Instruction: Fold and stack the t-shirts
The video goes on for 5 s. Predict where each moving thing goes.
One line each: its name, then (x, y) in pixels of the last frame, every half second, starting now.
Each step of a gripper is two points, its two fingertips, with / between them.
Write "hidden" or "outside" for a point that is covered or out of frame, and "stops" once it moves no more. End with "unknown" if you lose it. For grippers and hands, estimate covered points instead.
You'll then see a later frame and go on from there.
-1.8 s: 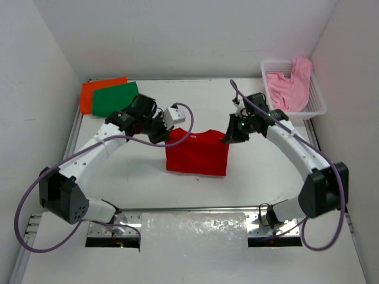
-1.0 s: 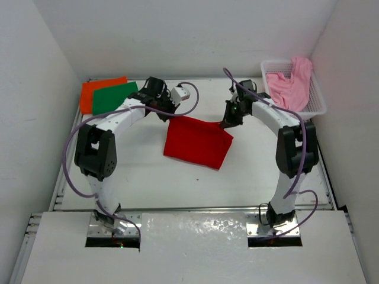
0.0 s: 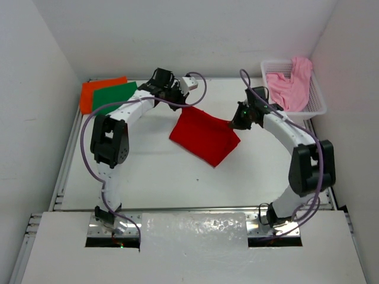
red t-shirt: (204, 136) (209, 139) (216, 135) (216, 135) (214, 134) (206, 126) (201, 122) (201, 122) (201, 125) (182, 119) (153, 104)
robot's left gripper: (184, 105)/(184, 105) (198, 105)/(198, 106) (191, 97)/(199, 104) (187, 92)/(197, 100) (182, 107)/(192, 113) (154, 106)/(166, 106) (163, 117)/(178, 115) (171, 119)/(185, 117) (191, 124)/(192, 123) (166, 115)/(168, 115) (152, 87)/(154, 88)
robot's right gripper: (231, 126)/(231, 126) (239, 138)/(240, 138) (248, 132)/(253, 136) (252, 121)/(256, 122) (238, 146)/(243, 148) (226, 119)/(232, 120) (232, 121)/(242, 123) (219, 124)/(232, 129) (213, 122)/(225, 127) (223, 128)/(236, 132) (226, 129)/(240, 132)

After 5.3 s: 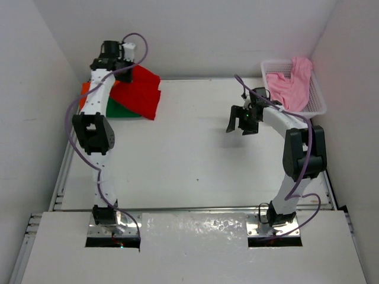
red t-shirt: (136, 92) (114, 93) (109, 96) stops
pink t-shirt: (291, 88) (291, 88) (291, 88) (291, 88) (291, 88) (291, 85) (291, 85) (265, 99) (228, 120) (192, 140) (179, 147)
robot's left gripper: (130, 79)/(132, 80) (98, 92)/(100, 92) (75, 93)/(94, 90) (60, 96)/(80, 91) (95, 73)/(116, 78) (108, 105)/(127, 110) (111, 105)/(130, 111) (112, 106)/(130, 111) (105, 97)/(126, 103) (103, 102)/(124, 109) (132, 144)/(145, 153)
robot's right gripper: (228, 131)/(242, 134) (228, 130)/(243, 132) (229, 129)/(244, 132) (229, 130)/(245, 132) (278, 71)/(292, 75) (276, 96)/(290, 102) (283, 99)/(283, 99) (296, 62)/(297, 63) (248, 19)/(249, 19) (206, 114)/(215, 114) (206, 123)/(217, 120)

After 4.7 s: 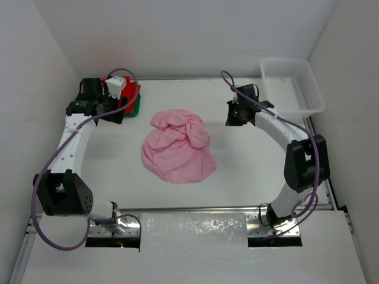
pink t-shirt: (179, 147) (179, 147) (176, 145) (192, 88) (195, 104) (196, 124) (198, 138) (197, 142) (196, 141) (194, 141) (193, 137)
robot's left gripper: (111, 112)/(125, 117) (135, 148)/(149, 159) (150, 150)/(151, 151) (132, 68)/(133, 69) (119, 74)/(121, 75) (133, 93)/(135, 94) (137, 103)/(149, 111) (133, 151)/(141, 163) (138, 146)/(146, 158) (144, 152)/(145, 153) (138, 135)/(138, 136)
robot's right gripper: (226, 124)/(226, 124) (200, 129)/(213, 127) (193, 140)/(193, 140) (239, 65)/(240, 65) (259, 70)/(259, 70) (248, 104)/(249, 104) (234, 114)/(252, 115) (237, 159)/(249, 160) (234, 171)/(247, 173) (233, 169)/(233, 169) (245, 139)/(245, 139)

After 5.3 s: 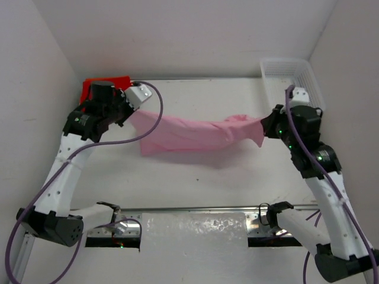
pink t-shirt: (192, 134) (202, 131) (204, 128) (203, 126) (203, 124) (202, 119) (206, 112) (200, 131) (199, 148) (199, 149) (198, 146)
robot's left gripper: (128, 109)/(129, 110) (99, 80)/(101, 82) (126, 83)/(127, 84) (140, 89)/(141, 89) (143, 88)/(144, 88) (133, 80)/(134, 80) (107, 67)/(109, 68) (91, 79)/(92, 80) (115, 84)/(116, 85) (138, 97)/(139, 97) (141, 98)/(141, 99)
robot's right gripper: (264, 120)/(264, 120) (312, 96)/(313, 96) (259, 87)/(259, 87) (241, 88)/(241, 88) (245, 91)/(246, 91) (255, 91)/(256, 91) (291, 82)/(291, 82) (304, 97)/(304, 97) (276, 88)/(276, 88) (245, 103)/(245, 103) (242, 99)/(242, 99)

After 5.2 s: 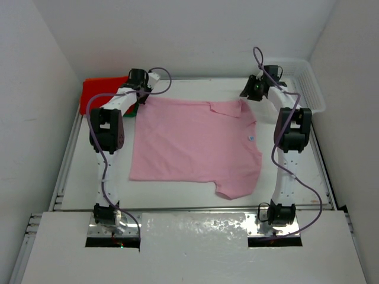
pink t-shirt: (197, 144) (197, 144) (197, 144) (197, 144) (197, 145) (197, 149) (197, 152) stops
robot's left gripper: (141, 99)/(142, 99) (141, 98)/(142, 99) (142, 98)/(143, 99) (142, 99)/(143, 99) (142, 99)/(142, 99) (140, 102)/(141, 103) (138, 124)/(139, 125) (136, 129)/(136, 130) (133, 123)/(133, 124) (132, 132)/(135, 138) (129, 122)/(134, 131)
robot's right gripper: (241, 95)/(247, 98) (240, 106)/(248, 108) (234, 108)/(240, 110) (236, 111)/(241, 113) (237, 112)/(237, 112) (250, 113)/(250, 113) (246, 130)/(246, 130) (246, 132)/(246, 132) (247, 137)/(247, 137) (245, 146)/(248, 147) (255, 143)/(268, 146)

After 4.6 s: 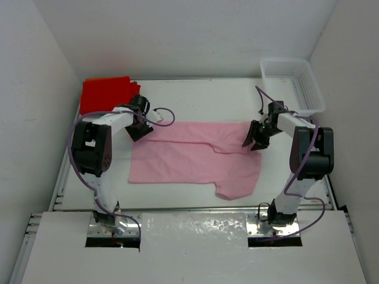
pink t-shirt: (197, 156) (197, 155) (196, 155) (196, 152) (195, 148) (195, 148) (195, 148) (195, 150) (196, 150) (196, 141) (196, 141)
robot's left gripper: (131, 133)/(136, 140) (129, 128)/(134, 136) (131, 168)/(133, 180) (132, 167)/(132, 168) (134, 162)/(135, 164) (131, 162)/(133, 166) (131, 163)/(132, 165) (130, 168)/(130, 169) (134, 161)/(135, 163) (134, 139)/(135, 139) (137, 131)/(137, 132)
robot's right gripper: (244, 146)/(251, 149) (255, 152)/(267, 155) (244, 187)/(255, 191) (245, 164)/(246, 164) (244, 148)/(250, 149) (240, 175)/(248, 177) (238, 174)/(239, 174) (243, 180)/(244, 180) (244, 179)/(244, 179) (242, 143)/(242, 143) (243, 144)/(243, 144)

